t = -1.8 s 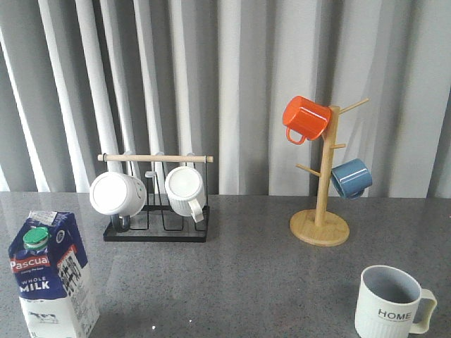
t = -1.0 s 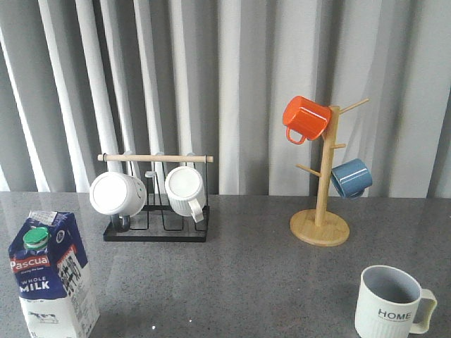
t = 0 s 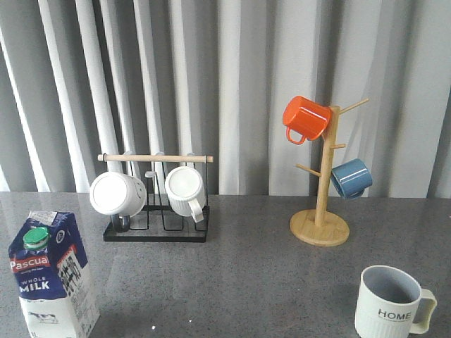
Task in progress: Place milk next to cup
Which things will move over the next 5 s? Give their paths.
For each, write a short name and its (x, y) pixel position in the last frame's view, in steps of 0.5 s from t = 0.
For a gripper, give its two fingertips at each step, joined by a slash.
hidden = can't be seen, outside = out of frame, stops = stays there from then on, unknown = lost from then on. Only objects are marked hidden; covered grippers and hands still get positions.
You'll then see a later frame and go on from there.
white HOME mug: (391, 303) (391, 303) (391, 303) (391, 303) (391, 303) (391, 303) (393, 303) (394, 300) (331, 301) (267, 305) (267, 316)
robot's right gripper: outside outside outside outside outside (439, 334)/outside (425, 327)/outside (429, 310)/(432, 309) (358, 254)/(360, 254) (295, 306)/(297, 306) (292, 327)/(307, 321)

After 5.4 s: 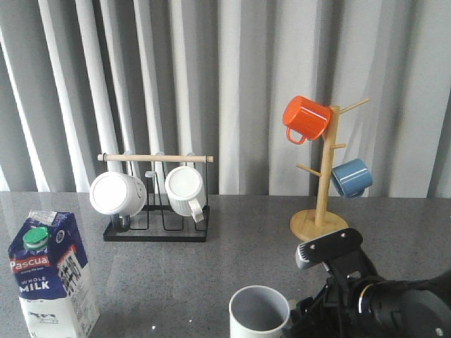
blue and white milk carton: (54, 277) (54, 277) (54, 277) (54, 277) (54, 277) (54, 277) (54, 277) (54, 277) (54, 277) (82, 263) (127, 240)
robot's left gripper: outside outside outside outside outside outside/(19, 184) outside/(44, 209) (12, 220)/(54, 223) (23, 233)/(62, 236) (30, 245)/(64, 248) (81, 209)/(103, 209)
robot's right gripper: (295, 320)/(320, 309) (367, 317)/(391, 304) outside outside outside outside stops

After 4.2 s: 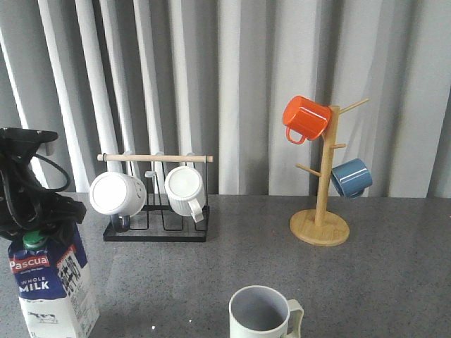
blue and white milk carton: (54, 277) (100, 253) (146, 230) (174, 249) (187, 277) (191, 278) (194, 277) stops
robot's left gripper: (26, 239)/(65, 242) (40, 246)/(64, 248) (113, 173)/(133, 170) (161, 224)/(181, 226) (175, 243)/(194, 245) (176, 242)/(195, 245) (168, 231)/(196, 235) (150, 196)/(181, 198) (48, 113)/(69, 114) outside outside

